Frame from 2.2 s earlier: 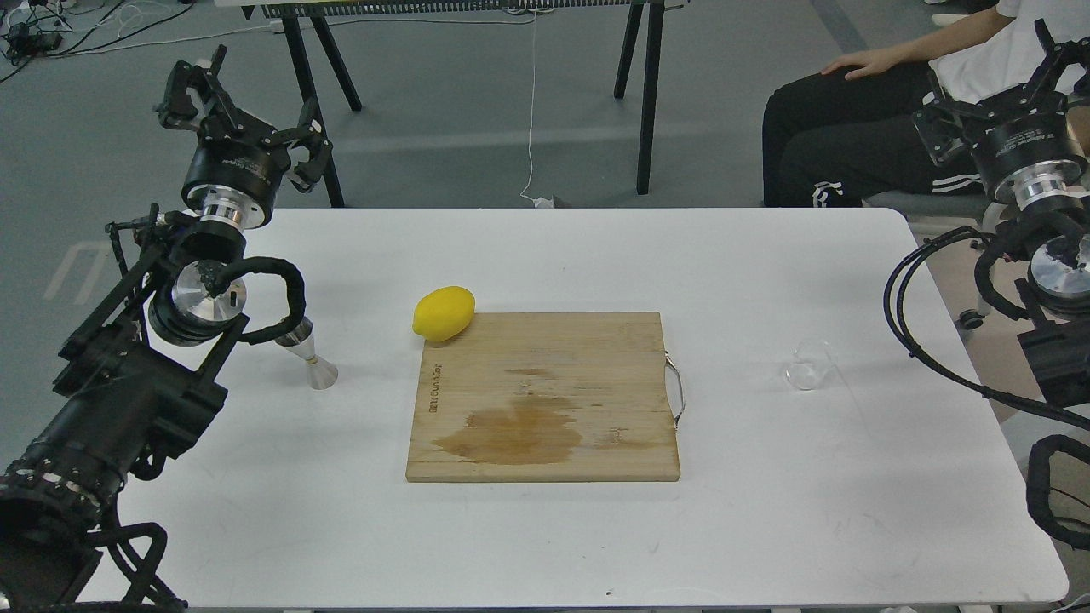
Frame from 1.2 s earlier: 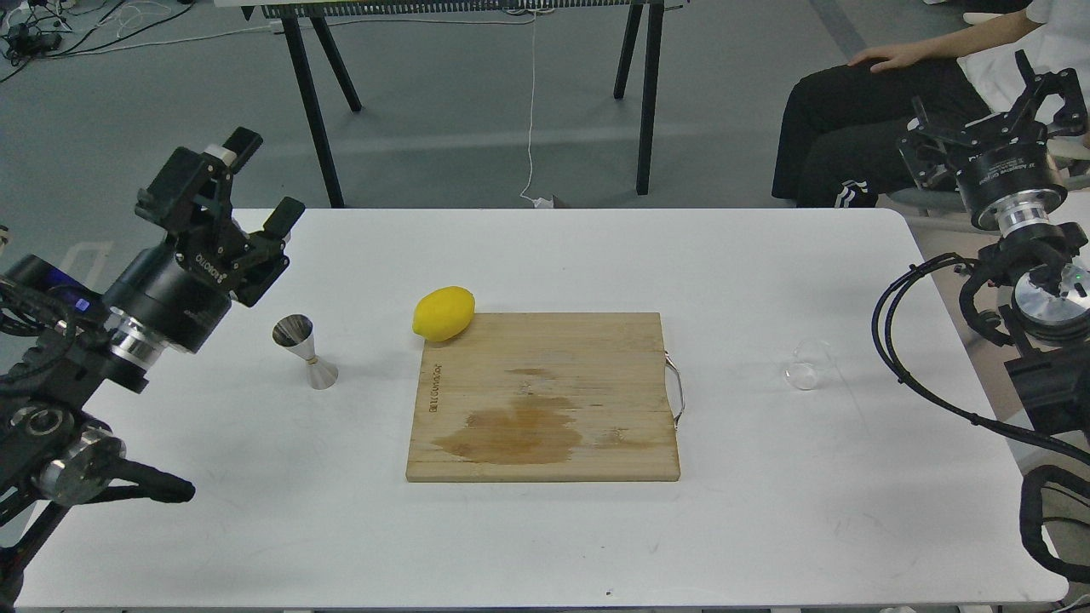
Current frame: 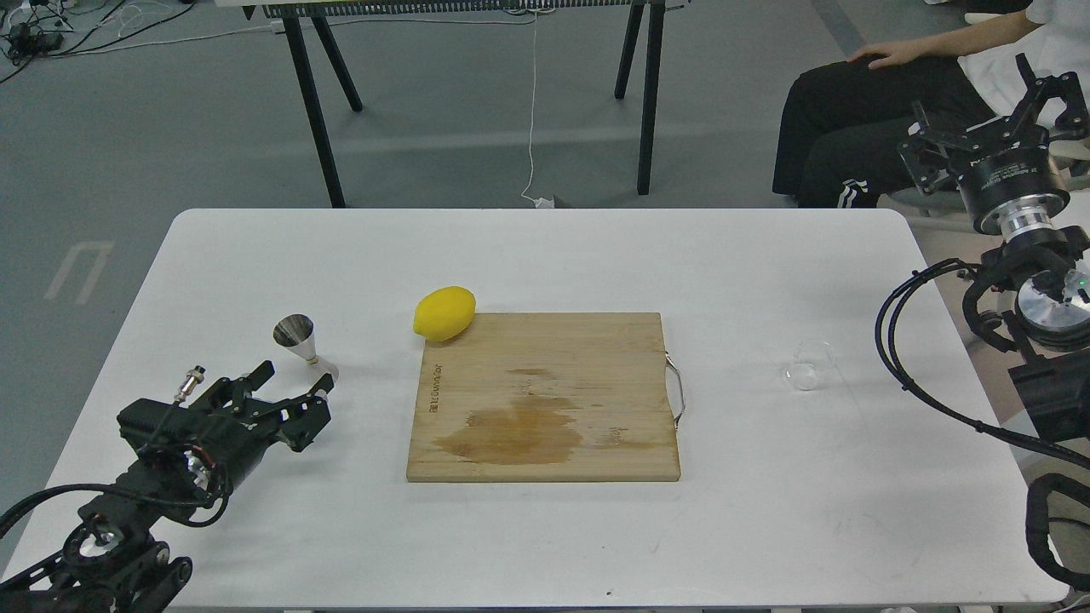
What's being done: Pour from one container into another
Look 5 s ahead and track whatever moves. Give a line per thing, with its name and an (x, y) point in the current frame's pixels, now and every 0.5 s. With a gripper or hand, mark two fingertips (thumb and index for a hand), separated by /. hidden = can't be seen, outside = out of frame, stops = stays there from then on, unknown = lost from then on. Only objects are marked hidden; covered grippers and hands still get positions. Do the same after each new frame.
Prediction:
steel jigger: (307, 351) (307, 351) (307, 328) (386, 286) (483, 288) (523, 324) (564, 360) (567, 364) stops
seated person's hand: (869, 66)/(846, 61) (879, 78)/(855, 72) (885, 107)/(870, 99) (898, 108)/(881, 108) (899, 111)/(882, 112) (897, 115)/(880, 117) stops
robot's left gripper: (323, 376)/(269, 364) (333, 348)/(307, 344) (323, 342)/(316, 341) (375, 237)/(368, 234) (552, 304)/(546, 300) (555, 358)/(547, 350) (582, 357)/(553, 332) (585, 363)/(544, 327) (542, 349)/(501, 312) (471, 285)/(425, 246) (283, 49)/(285, 111)
robot's right gripper: (1011, 65)/(917, 106) (1006, 67)/(913, 108) (1007, 66)/(914, 108) (1020, 65)/(925, 107) (1059, 74)/(961, 117) (1060, 83)/(963, 125) (1061, 85)/(964, 127) (1060, 85)/(963, 127) (1062, 85)/(965, 127) (1071, 85)/(973, 127) outside/(1009, 137)

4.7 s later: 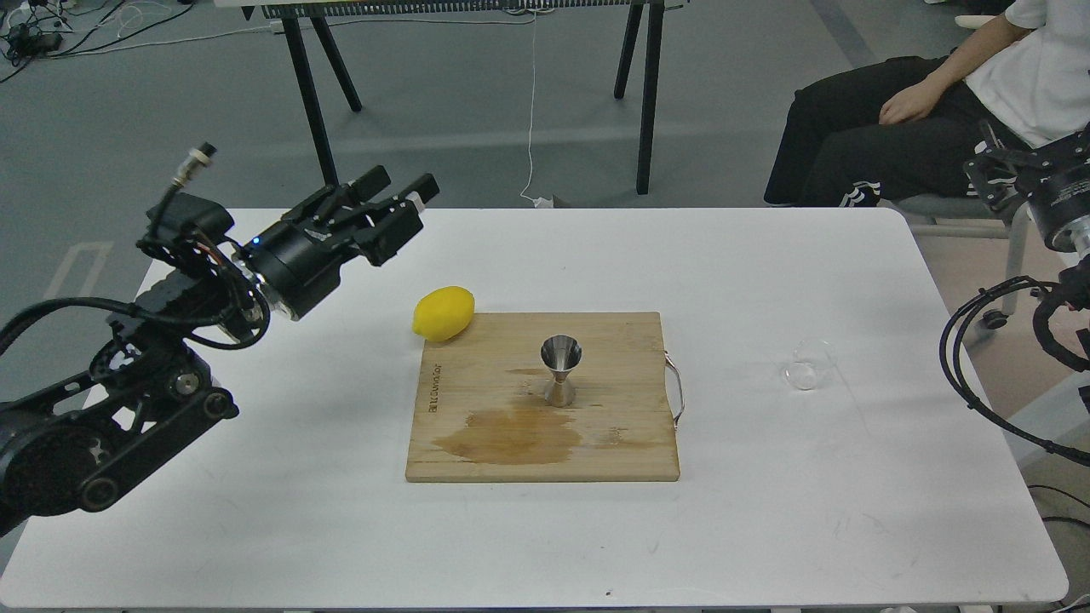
small clear glass beaker: (809, 364) (809, 364) (809, 364) (809, 364) (809, 364) (809, 364) (809, 364) (811, 362) (814, 360) (806, 349) (743, 264)
robot's left gripper: (408, 164)/(360, 161) (197, 33)/(253, 108) (159, 83)/(248, 130) (145, 83)/(234, 130) (129, 83)/(220, 130) (124, 83)/(215, 131) (125, 83)/(216, 132) (128, 88)/(218, 136) (124, 87)/(214, 135) (115, 83)/(206, 132) (98, 78)/(191, 128)
robot's right gripper: (1088, 79)/(989, 123) outside/(1013, 174) (1023, 255)/(937, 274) (929, 374)/(856, 384) (884, 386)/(819, 400) (863, 367)/(802, 380) (851, 365)/(796, 375) (838, 360)/(787, 370) (821, 361)/(793, 366) (808, 349)/(787, 354) (774, 248)/(753, 262)

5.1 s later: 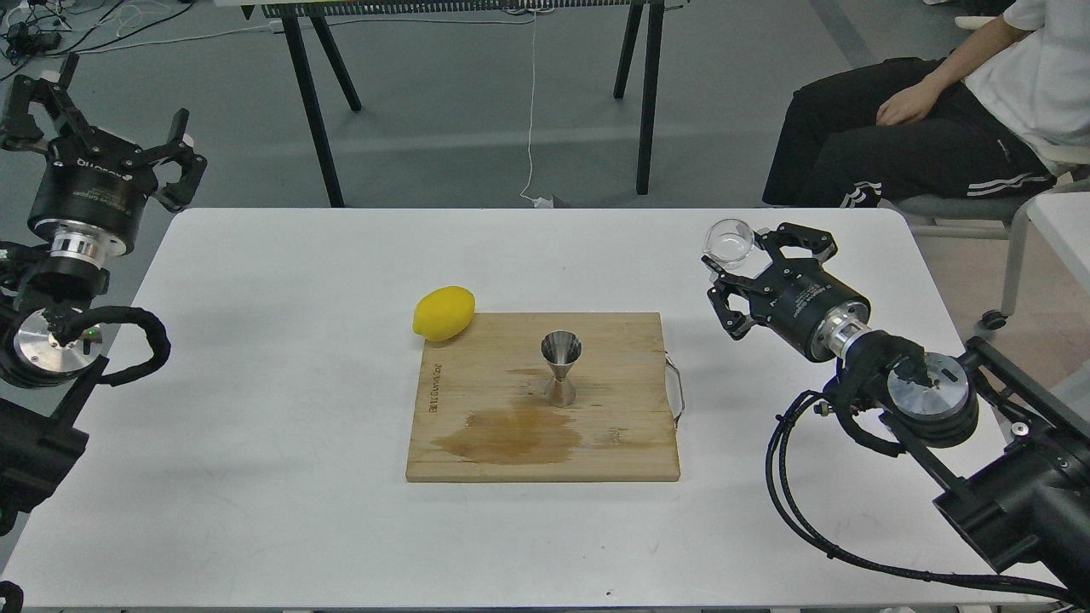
small clear glass beaker: (729, 245) (653, 276) (582, 305) (578, 305) (568, 302) (563, 307) (558, 310) (560, 310) (590, 279) (647, 271) (727, 294)
robot's left gripper: (96, 77)/(190, 128) (81, 78)/(177, 128) (83, 81)/(178, 131) (84, 84)/(178, 135) (84, 84)/(178, 134) (86, 85)/(180, 135) (80, 84)/(175, 133) (80, 83)/(175, 132) (69, 80)/(166, 130) (56, 75)/(155, 126) (55, 75)/(154, 126)
robot's right gripper: (742, 238)/(722, 255) (628, 248)/(618, 273) (581, 282)/(581, 306) (580, 277)/(584, 298) (568, 272)/(576, 291) (564, 284)/(574, 299) (555, 282)/(567, 296) (555, 282)/(567, 293) (572, 265)/(585, 274) (669, 191)/(665, 215) (797, 244)/(777, 260)

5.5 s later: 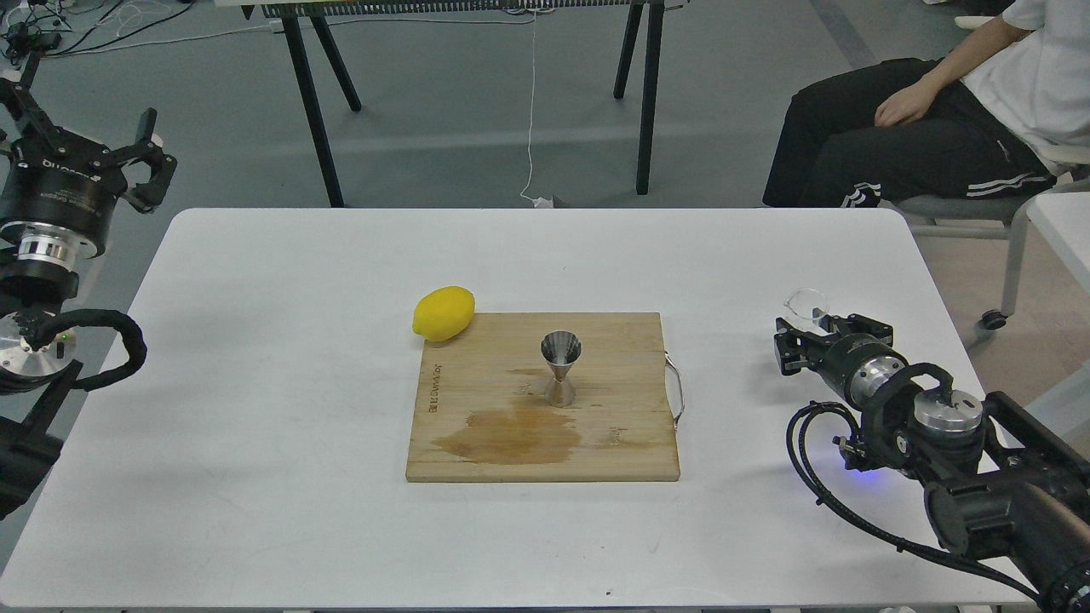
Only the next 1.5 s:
small clear glass beaker: (802, 317) (806, 344) stops
robot's right gripper: (808, 317)/(784, 322) (821, 344)/(781, 352) (837, 345)/(776, 357) (814, 257)/(752, 285)

